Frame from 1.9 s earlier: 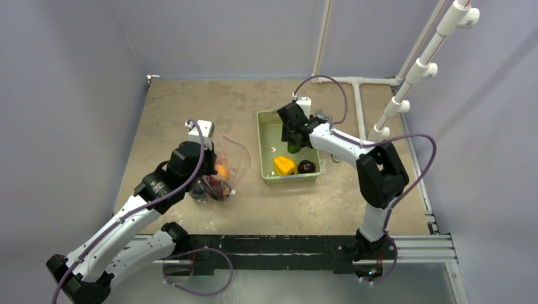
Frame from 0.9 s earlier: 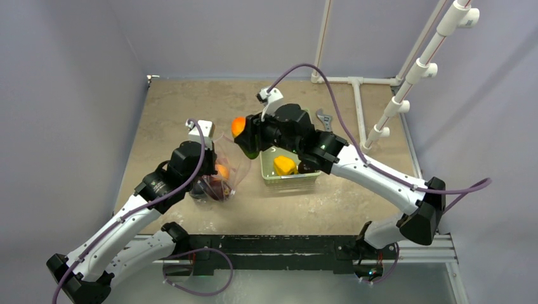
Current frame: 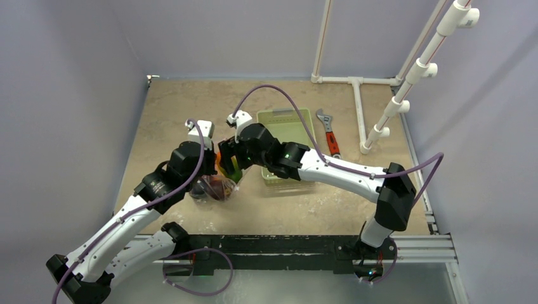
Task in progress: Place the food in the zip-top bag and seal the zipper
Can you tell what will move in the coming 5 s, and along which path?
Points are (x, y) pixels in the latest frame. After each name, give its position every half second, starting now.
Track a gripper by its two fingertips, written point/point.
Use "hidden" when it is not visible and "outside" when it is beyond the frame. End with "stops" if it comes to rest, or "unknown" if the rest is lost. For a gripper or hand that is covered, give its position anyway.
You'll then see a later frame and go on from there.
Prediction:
yellow bell pepper: hidden hidden (285, 165) (285, 165) (285, 165) (285, 165) (286, 166) (284, 161) (275, 138) (258, 133) (234, 155)
robot's right gripper: (221, 162)/(239, 151) (222, 156)/(243, 146) (240, 136)/(265, 130) (268, 149)/(292, 146) (271, 155)/(295, 152) (273, 163)/(296, 159) (277, 165)/(292, 162) (275, 155)/(290, 153) (270, 129)/(285, 127) (249, 133)/(262, 127) (228, 155)/(240, 147)

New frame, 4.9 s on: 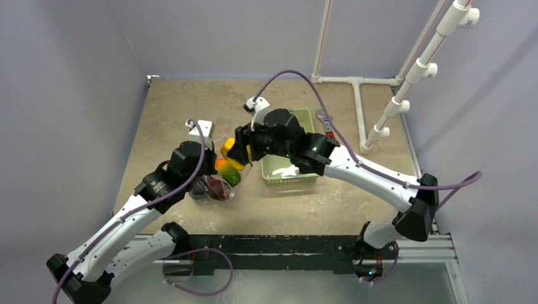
yellow bell pepper: (235, 154) (228, 166) (229, 171) stops
dark purple round fruit: (308, 167) hidden hidden (308, 167) (308, 167) (308, 167) (305, 167) (299, 166) (288, 151) (265, 137) (238, 150)
robot's right gripper: (229, 153)/(242, 145) (223, 164)/(237, 156) (222, 160)/(245, 149) (245, 145)/(270, 141) (277, 147)/(302, 148) (289, 158)/(313, 160) (290, 164)/(314, 165) (291, 166)/(307, 166) (284, 148)/(299, 149) (257, 133)/(273, 132) (229, 146)/(243, 140)

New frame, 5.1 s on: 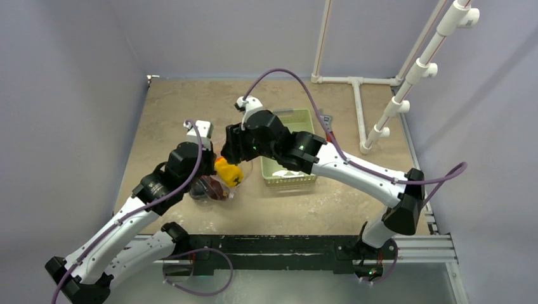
clear zip-top bag: (220, 170) (220, 170) (220, 170) (220, 170) (219, 170) (219, 170) (222, 167) (227, 169) (225, 158) stops
orange and green mango: (228, 171) hidden hidden hidden hidden (222, 165) (223, 156) (232, 159) (230, 148) (222, 150) (222, 150)
yellow bell pepper: (229, 172) (228, 173) (228, 174) (229, 174) (228, 173) (228, 172) (232, 165) (237, 169) (235, 162) (232, 157) (230, 155)
dark purple round fruit: (231, 154) (225, 162) (224, 164) (224, 163) (222, 161) (221, 158) (208, 160) (217, 170) (215, 166) (217, 168) (219, 170)
robot's left gripper: (215, 154)/(215, 154) (213, 153)/(213, 153) (213, 153)/(213, 153) (214, 153)/(214, 153) (213, 153)/(213, 153) (210, 154)/(210, 154) (196, 150)/(196, 150) (208, 157)/(208, 157) (205, 147)/(205, 147) (206, 156)/(206, 156) (208, 162)/(208, 162)
robot's right gripper: (224, 151)/(238, 145) (215, 158)/(236, 149) (216, 149)/(241, 140) (234, 157)/(257, 152) (237, 166)/(254, 163) (244, 159)/(244, 159) (241, 145)/(241, 145) (247, 153)/(247, 153) (239, 141)/(239, 141) (228, 133)/(228, 133) (222, 136)/(231, 128)

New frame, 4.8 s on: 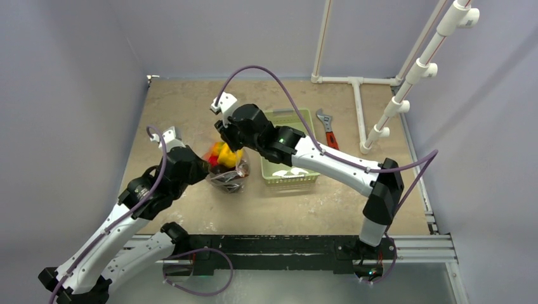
clear zip-top bag: (224, 160) (224, 159) (224, 159) (224, 159) (224, 159) (224, 159) (224, 159) (220, 161) (219, 176) (226, 198) (233, 207)
orange and green mango: (222, 150) (223, 150) (223, 150) (223, 150) (223, 150) (223, 150) (223, 152) (222, 154) (221, 170) hidden hidden
yellow bell pepper: (230, 155) (231, 155) (231, 155) (231, 155) (231, 155) (231, 155) (232, 156) (230, 157) (227, 169) (229, 191) (236, 197)
dark purple round fruit: (219, 170) (219, 170) (219, 170) (219, 170) (219, 170) (219, 170) (219, 171) (217, 173) (213, 185) (224, 212) (231, 221)
robot's left gripper: (207, 163)/(207, 163) (208, 162)/(208, 162) (208, 162)/(208, 162) (209, 162)/(209, 162) (209, 162)/(209, 162) (209, 162)/(209, 162) (209, 163)/(209, 163) (201, 164)/(206, 161) (178, 140)/(195, 139) (203, 142)/(220, 161) (234, 170)/(237, 200)
robot's right gripper: (222, 136)/(227, 131) (239, 140)/(254, 125) (263, 174)/(273, 154) (249, 184)/(260, 165) (241, 180)/(254, 162) (230, 177)/(240, 163) (231, 175)/(235, 170) (232, 170)/(233, 170) (225, 169)/(225, 168) (227, 175)/(228, 174) (240, 192)/(240, 191)

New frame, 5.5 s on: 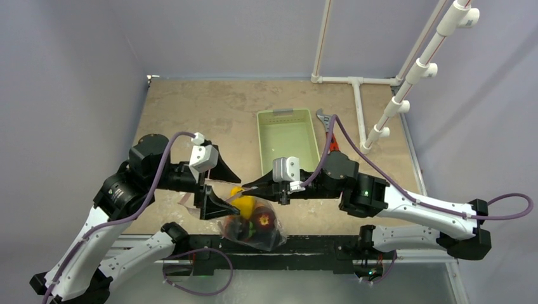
clear zip-top bag: (240, 215) (237, 213) (235, 209) (231, 210) (229, 211) (229, 211) (229, 211) (229, 211) (229, 212) (235, 214) (241, 217)
yellow bell pepper: (243, 202) (240, 202) (237, 199) (234, 200) (233, 201) (232, 201) (231, 201) (231, 202) (231, 202) (236, 204) (240, 207)
robot's left gripper: (242, 184)/(240, 211) (242, 193)/(242, 193) (240, 192)/(240, 192) (237, 193)/(237, 193) (236, 192)/(236, 192) (235, 193)/(235, 193) (234, 192)/(234, 192) (234, 193)/(234, 193) (233, 193)/(233, 193) (230, 182)/(231, 198) (241, 176)/(241, 192)
robot's right gripper: (242, 190)/(242, 189) (241, 185)/(241, 184) (245, 181)/(248, 166) (251, 196)/(255, 174) (245, 194)/(247, 176) (238, 190)/(239, 182) (235, 192)/(236, 183) (236, 193)/(236, 187) (235, 190)/(235, 190) (235, 191)/(235, 191) (234, 195)/(234, 195)

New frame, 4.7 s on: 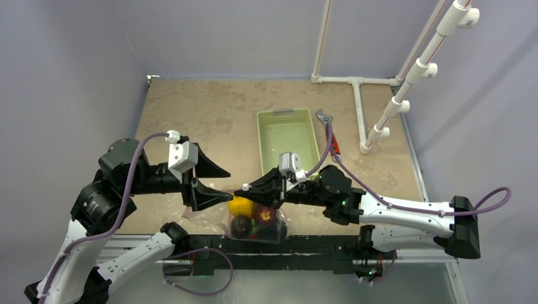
clear zip-top bag: (240, 216) (241, 217) (241, 217) (241, 217) (241, 217) (241, 217) (243, 216) (246, 215) (251, 211) (251, 202) (244, 197)
orange and green mango: hidden hidden hidden hidden hidden hidden hidden hidden hidden (251, 191) (240, 186)
yellow bell pepper: (240, 206) (240, 207) (240, 207) (240, 207) (240, 207) (240, 207) (242, 206) (245, 204) (250, 201) (250, 194) (242, 189)
dark purple round fruit: (242, 227) (243, 228) (243, 228) (243, 228) (243, 228) (242, 228) (243, 228) (246, 226) (252, 222) (256, 216) (250, 210)
robot's left gripper: (232, 178)/(233, 196) (245, 179)/(244, 192) (246, 186)/(246, 194) (247, 189)/(246, 193) (247, 188)/(246, 194) (246, 189)/(245, 193) (245, 191)/(245, 191) (244, 189)/(244, 189) (238, 190)/(238, 190) (229, 189)/(229, 190) (220, 189)/(220, 189)
robot's right gripper: (235, 193)/(235, 193) (234, 195)/(234, 195) (235, 195)/(235, 195) (234, 195)/(234, 195) (234, 195)/(234, 195) (234, 195)/(234, 195) (235, 194)/(235, 194) (240, 191)/(240, 191) (252, 184)/(252, 184) (260, 170)/(260, 170) (267, 161)/(267, 161)

